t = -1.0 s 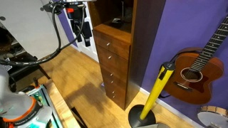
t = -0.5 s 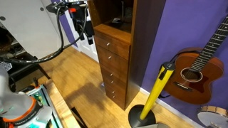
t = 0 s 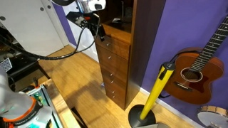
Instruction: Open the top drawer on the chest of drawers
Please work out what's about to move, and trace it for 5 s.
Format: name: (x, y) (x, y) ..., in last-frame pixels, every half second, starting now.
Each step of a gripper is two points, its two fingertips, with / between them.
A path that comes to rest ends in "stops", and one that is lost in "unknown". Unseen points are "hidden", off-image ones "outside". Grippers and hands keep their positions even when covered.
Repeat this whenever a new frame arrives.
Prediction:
gripper: (103, 41)/(95, 36) (107, 44)/(98, 40) (107, 46)/(101, 44) (110, 47)/(103, 44) (108, 46)/(107, 45) (105, 47)/(105, 47) (104, 52)/(101, 51) (108, 50)/(101, 47) (110, 49)/(103, 46) (111, 48)/(104, 45) (110, 48)/(106, 46)

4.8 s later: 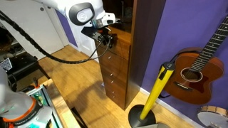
wooden drawer with silver knob: (111, 44) (111, 44) (111, 44) (110, 44) (110, 45) (108, 47) (107, 48) stops
gripper: (111, 48)/(105, 45) (108, 47)/(107, 46) (108, 47)/(107, 46) (107, 47)/(106, 47) (105, 48)/(104, 48) (103, 50)/(101, 49) (99, 52)/(97, 52) (96, 63)/(91, 59) (96, 63)/(88, 57) (92, 59)/(85, 52) (88, 45)/(81, 38)

